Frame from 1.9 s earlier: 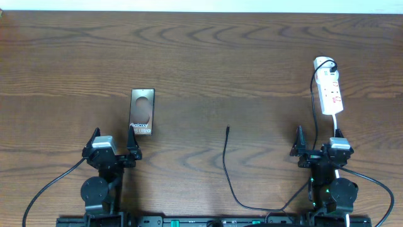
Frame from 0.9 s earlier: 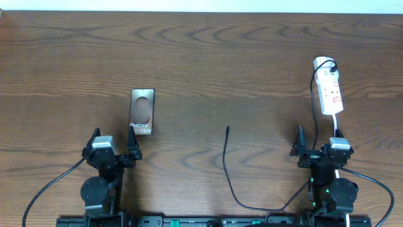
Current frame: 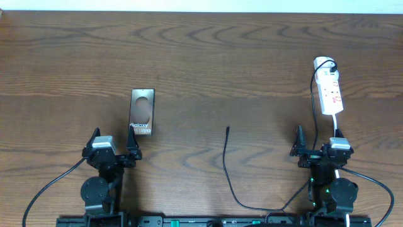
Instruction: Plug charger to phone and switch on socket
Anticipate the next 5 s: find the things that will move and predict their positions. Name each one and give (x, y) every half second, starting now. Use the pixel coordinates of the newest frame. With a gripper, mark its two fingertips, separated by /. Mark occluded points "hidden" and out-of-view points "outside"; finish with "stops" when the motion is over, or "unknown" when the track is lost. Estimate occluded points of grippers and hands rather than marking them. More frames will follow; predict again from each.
robot's left gripper: (102, 130)/(132, 128) (102, 130)/(132, 128) (102, 130)/(132, 128) (99, 131)/(129, 127) (98, 128)/(128, 125) (89, 115)/(124, 113) (80, 81)/(116, 80) (81, 64)/(116, 63) (95, 76)/(126, 74) (98, 78)/(127, 76) (103, 96)/(134, 93)

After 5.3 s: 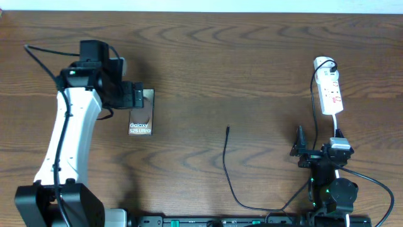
robot's left gripper: (112, 101)/(143, 99) (122, 106)/(151, 105) (125, 106)/(153, 106) (125, 107)/(153, 106) (127, 114)/(154, 113) (127, 111)/(154, 110) (127, 112)/(154, 112) (127, 111)/(154, 109) (128, 108)/(155, 107) (128, 108)/(155, 107) (129, 111)/(156, 110)

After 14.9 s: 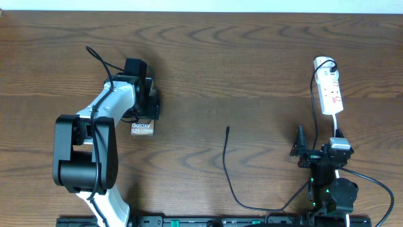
Galaxy smartphone: (144, 112) (144, 112) (144, 112) (144, 111) (144, 106) (144, 101) (157, 89) (166, 86) (174, 83) (177, 81) (177, 81)
robot's left gripper: (135, 114)/(155, 115) (135, 114)/(155, 115) (135, 114)/(155, 115) (135, 114)/(155, 115) (135, 114)/(155, 115) (136, 102)/(156, 103) (152, 93)/(170, 88) (172, 91)/(181, 74) (175, 91)/(176, 67) stops

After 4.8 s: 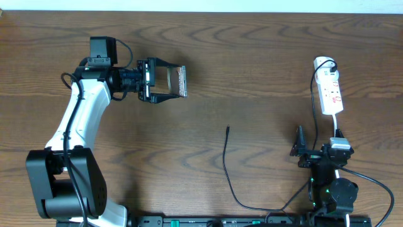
Galaxy smartphone: (177, 81) (177, 81) (177, 81) (169, 89) (153, 105) (145, 110) stops
robot's left gripper: (177, 91)/(177, 67) (177, 91)/(177, 67) (177, 91)/(177, 67) (173, 92)/(174, 69) (153, 116)/(158, 95) (143, 120)/(150, 99) stops
robot's right gripper: (300, 128)/(335, 130) (300, 128)/(335, 130) (300, 128)/(335, 130) (300, 128)/(335, 130) (300, 128)/(335, 130) (300, 128)/(335, 130) (300, 128)/(335, 130) (300, 126)/(330, 130) (308, 100)/(343, 101) (267, 71)/(282, 77) (246, 81)/(252, 95)

